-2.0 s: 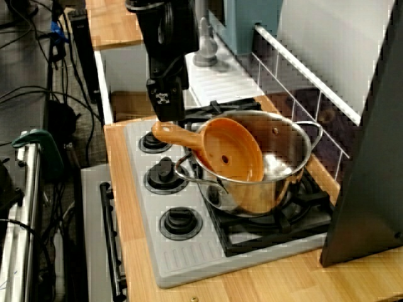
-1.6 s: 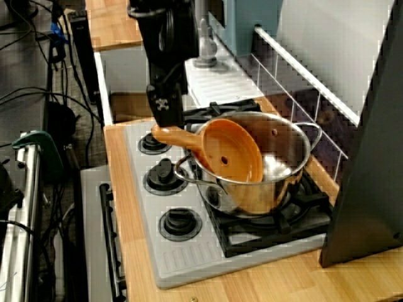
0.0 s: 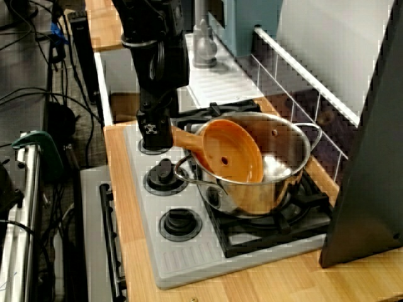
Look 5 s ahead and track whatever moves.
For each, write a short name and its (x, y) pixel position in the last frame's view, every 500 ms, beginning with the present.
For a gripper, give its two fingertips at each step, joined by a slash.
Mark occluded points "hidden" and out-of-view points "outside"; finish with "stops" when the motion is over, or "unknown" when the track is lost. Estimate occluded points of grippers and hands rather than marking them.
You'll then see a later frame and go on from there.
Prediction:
orange toy frying pan: (218, 152) (218, 152) (218, 152) (218, 152) (221, 150) (220, 147) (214, 122) (200, 94) (195, 72) (198, 66) (201, 75)
black robot gripper: (159, 148)/(157, 125) (160, 149)/(158, 125) (164, 152)/(162, 128) (169, 159)/(166, 135) (173, 151)/(171, 137) (173, 143)/(172, 134) (165, 114)/(164, 106) (151, 86)/(151, 78) (149, 64)/(149, 58) (155, 60)/(156, 54) (159, 73)/(159, 67)

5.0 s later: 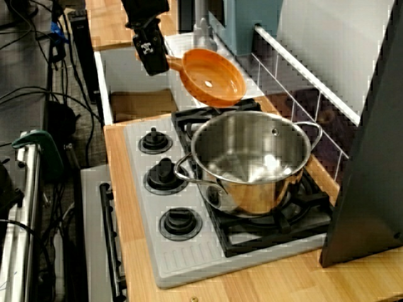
orange toy frying pan: (201, 75) (197, 90) (198, 98) (204, 101) (210, 99) (217, 96) (218, 96) (219, 98) (197, 121) (181, 135) (181, 135)
black robot gripper: (159, 73)/(159, 67) (157, 89)/(157, 82) (160, 98)/(160, 91) (166, 99)/(166, 92) (173, 96)/(172, 89) (179, 94)/(178, 87) (181, 95)/(180, 88) (182, 98)/(181, 91) (182, 103)/(178, 89) (178, 106)/(174, 89) (174, 107)/(171, 90)

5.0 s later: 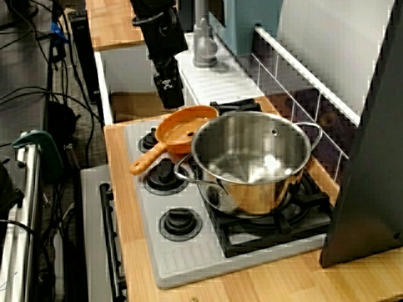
orange toy frying pan: (181, 135) (181, 135) (181, 135) (181, 135) (181, 135) (180, 135) (178, 137) (177, 136) (179, 120) (182, 100) (188, 81)
black robot gripper: (174, 107)/(171, 90) (174, 113)/(170, 96) (176, 114)/(172, 98) (177, 117)/(173, 100) (178, 123)/(174, 106) (181, 123)/(177, 108) (181, 121)/(178, 111) (181, 116)/(180, 111) (184, 101)/(183, 96) (187, 82)/(187, 77) (194, 62)/(193, 58)

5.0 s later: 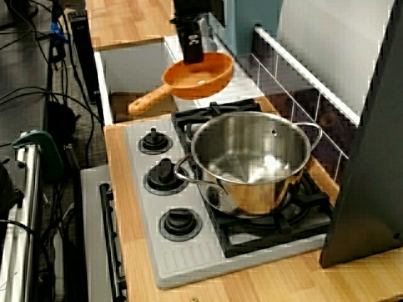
orange toy frying pan: (188, 81) (208, 85) (213, 85) (213, 98) (213, 105) (213, 109) (213, 118) stops
black robot gripper: (194, 62)/(193, 58) (212, 68)/(211, 63) (217, 68)/(216, 64) (216, 81)/(215, 76) (216, 88)/(215, 83) (216, 91)/(215, 86) (217, 99)/(213, 87) (216, 101)/(211, 85) (210, 97)/(205, 81) (196, 101)/(191, 84) (187, 107)/(182, 90)

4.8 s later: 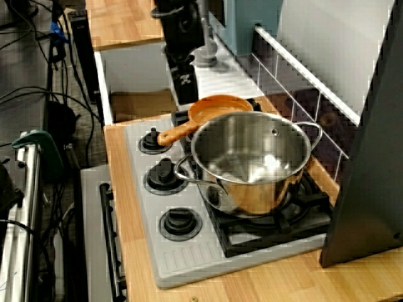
orange toy frying pan: (213, 118) (213, 118) (213, 118) (213, 118) (213, 118) (213, 118) (213, 118) (214, 123) (208, 117) (204, 108) (205, 103)
black robot gripper: (188, 103)/(183, 86) (186, 113)/(181, 96) (184, 124)/(179, 105) (181, 134)/(176, 115) (181, 140)/(176, 121) (181, 145)/(176, 126) (181, 150)/(176, 130) (177, 149)/(174, 138) (168, 140)/(166, 131) (163, 130)/(162, 121) (162, 123)/(161, 115)

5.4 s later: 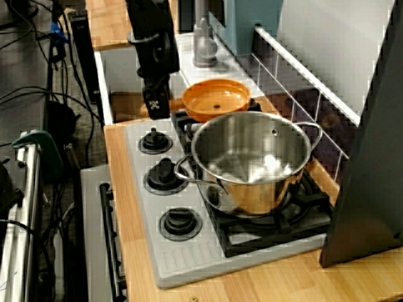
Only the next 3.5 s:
orange toy frying pan: (206, 101) (203, 91) (205, 84) (210, 80) (213, 82) (215, 82) (216, 79) (218, 77)
black robot gripper: (160, 118)/(159, 110) (157, 108)/(157, 99) (158, 102)/(158, 94) (161, 102)/(164, 94) (162, 106)/(168, 98) (160, 109)/(169, 102) (159, 112)/(170, 106) (160, 116)/(173, 108)

